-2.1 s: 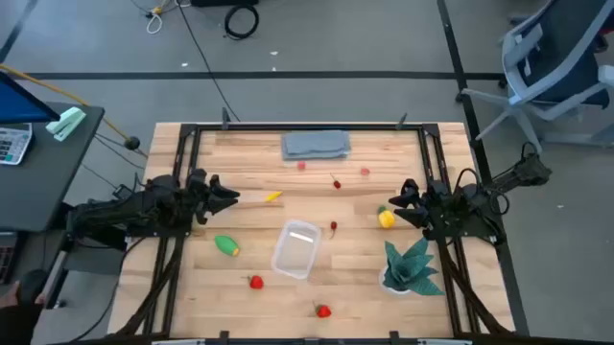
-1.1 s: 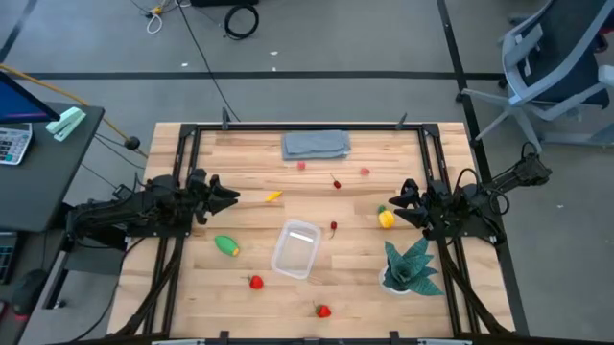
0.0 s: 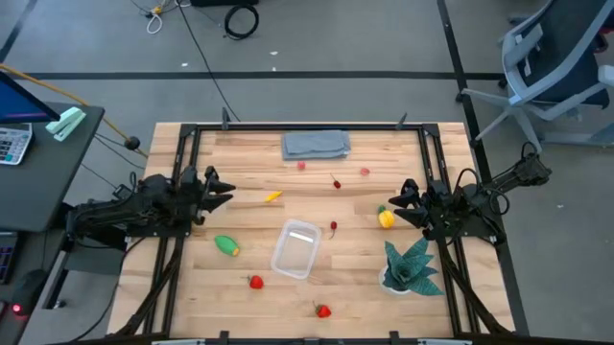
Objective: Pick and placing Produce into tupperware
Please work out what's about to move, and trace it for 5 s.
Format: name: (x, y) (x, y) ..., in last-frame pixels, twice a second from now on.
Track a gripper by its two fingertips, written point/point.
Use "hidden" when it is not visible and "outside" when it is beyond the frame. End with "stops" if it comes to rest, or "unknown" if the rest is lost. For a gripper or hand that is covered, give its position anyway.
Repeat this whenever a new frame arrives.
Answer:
robot's left gripper: (236, 187)/(233, 195) (224, 181)/(218, 186) (227, 173)/(222, 176) (229, 161)/(227, 169) (229, 183)/(230, 194) (229, 215)/(223, 226) (227, 242)/(220, 251) (229, 232)/(220, 246) (230, 236)/(225, 253) (229, 236)/(227, 254) (222, 233)/(220, 250)
robot's right gripper: (395, 212)/(389, 201) (395, 212)/(389, 201) (399, 206)/(391, 198) (404, 180)/(398, 171) (363, 185)/(369, 169) (338, 170)/(349, 159) stops

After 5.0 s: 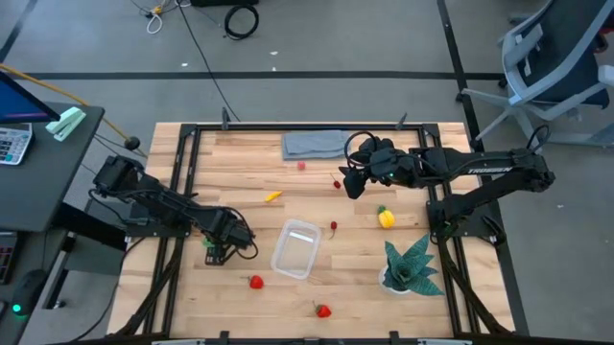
green toy papaya: (216, 242) (227, 243) hidden (300, 226) (297, 237) stops
robot's left gripper: (222, 233)/(220, 250) (237, 239)/(236, 253) (295, 219)/(295, 234) (311, 227)/(311, 241) (303, 229)/(299, 244) (303, 229)/(298, 245) (313, 208)/(307, 226) (316, 139)/(322, 157) (309, 109)/(319, 126) (305, 109)/(316, 125) (303, 108)/(314, 124)
robot's right gripper: (339, 168)/(350, 157) (339, 168)/(350, 157) (339, 167)/(351, 156) (340, 166)/(351, 155) (341, 165)/(352, 153) (341, 165)/(352, 153) (361, 185)/(367, 169) (371, 197)/(383, 186) (377, 211)/(391, 203) (383, 219)/(398, 212) (385, 226)/(400, 219)

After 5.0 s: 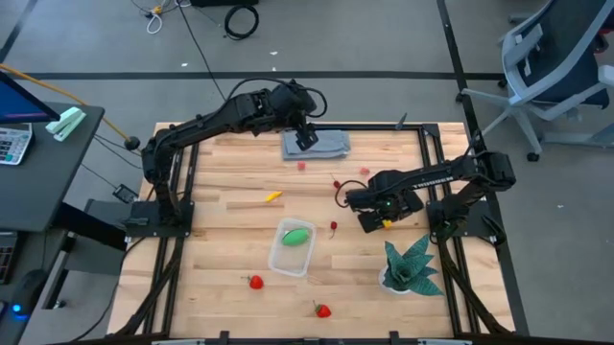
yellow toy pineapple: (386, 218) (386, 218) (386, 218) (385, 218) (385, 218) (384, 218) (369, 213) (327, 202) (294, 210) (289, 240) (290, 254)
robot's left gripper: (303, 108)/(314, 124) (302, 108)/(313, 125) (302, 108)/(313, 125) (303, 108)/(313, 125) (302, 109)/(313, 125) (303, 109)/(313, 125) (300, 106)/(310, 122) (269, 77)/(281, 94) (240, 60)/(256, 73) (239, 70)/(255, 81) (236, 78)/(252, 87)
robot's right gripper: (385, 226)/(400, 219) (379, 224)/(394, 216) (381, 224)/(398, 216) (380, 223)/(397, 215) (379, 224)/(395, 217) (376, 224)/(390, 218) (365, 221)/(375, 216) (309, 203)/(314, 192) (284, 234)/(284, 221) (289, 256)/(289, 244) (294, 266)/(291, 253)

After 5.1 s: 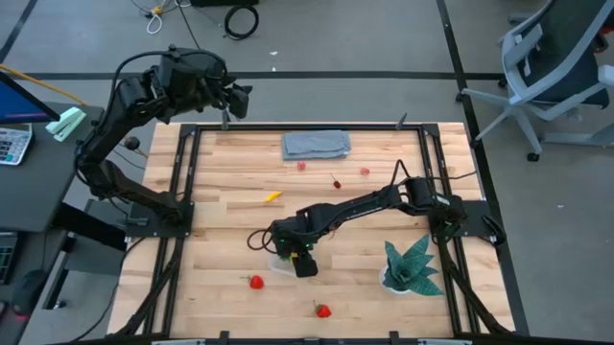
red toy strawberry: (255, 282) (255, 282) (255, 282) (255, 282) (255, 282) (255, 282) hidden hidden hidden hidden (274, 260)
robot's left gripper: (236, 78)/(252, 87) (236, 78)/(252, 87) (232, 87)/(248, 96) (239, 175)/(245, 190) (244, 233)/(245, 249) (245, 261)/(244, 277) (244, 271)/(242, 287) (246, 273)/(244, 288) (246, 274)/(245, 285) (249, 271)/(249, 272) (264, 251)/(264, 251)
robot's right gripper: (294, 265)/(291, 252) (292, 265)/(289, 251) (288, 260)/(285, 243) (300, 201)/(300, 182) (349, 165)/(352, 146) stops

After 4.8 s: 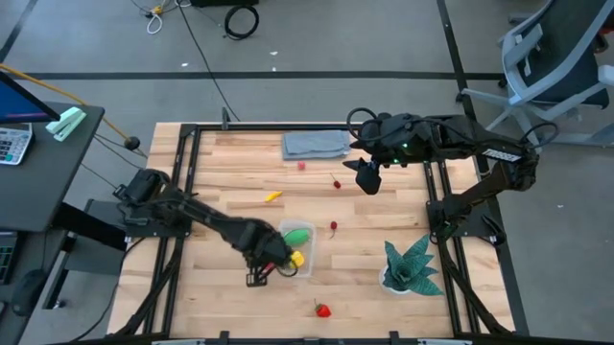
red toy strawberry: (269, 265) (282, 252) (290, 253) stops
robot's left gripper: (261, 260)/(261, 260) (276, 245)/(276, 245) (280, 254)/(280, 254) (280, 251)/(280, 257) (281, 239)/(281, 246) (285, 225)/(285, 229) (254, 177)/(254, 177) (240, 163)/(243, 172) (243, 168)/(247, 179) stops
robot's right gripper: (344, 164)/(350, 147) (346, 164)/(353, 147) (348, 165)/(354, 148) (350, 166)/(356, 149) (354, 216)/(355, 199) (338, 279)/(342, 269) (303, 273)/(305, 261) (297, 304)/(301, 290) (309, 313)/(316, 298) stops

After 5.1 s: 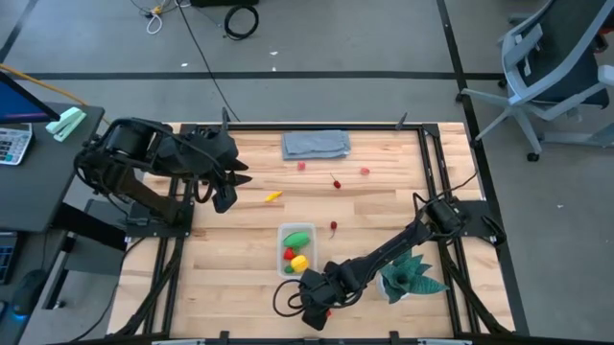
red toy strawberry: (323, 310) (323, 310) hidden hidden hidden hidden hidden (306, 250) stops
robot's left gripper: (248, 168)/(252, 179) (248, 168)/(252, 179) (248, 168)/(252, 178) (248, 168)/(252, 178) (249, 167)/(252, 177) (249, 167)/(252, 178) (243, 160)/(248, 170) (246, 144)/(254, 155) (263, 137)/(272, 146) (271, 139)/(279, 147) (273, 133)/(281, 141)
robot's right gripper: (310, 309)/(317, 295) (313, 306)/(316, 299) (299, 306)/(299, 306) (285, 243)/(285, 243) (296, 251)/(296, 251) (296, 254)/(298, 251) (293, 246)/(298, 236) (340, 178)/(347, 168) (360, 164)/(365, 156) (366, 179)/(370, 171) (361, 168)/(367, 161)

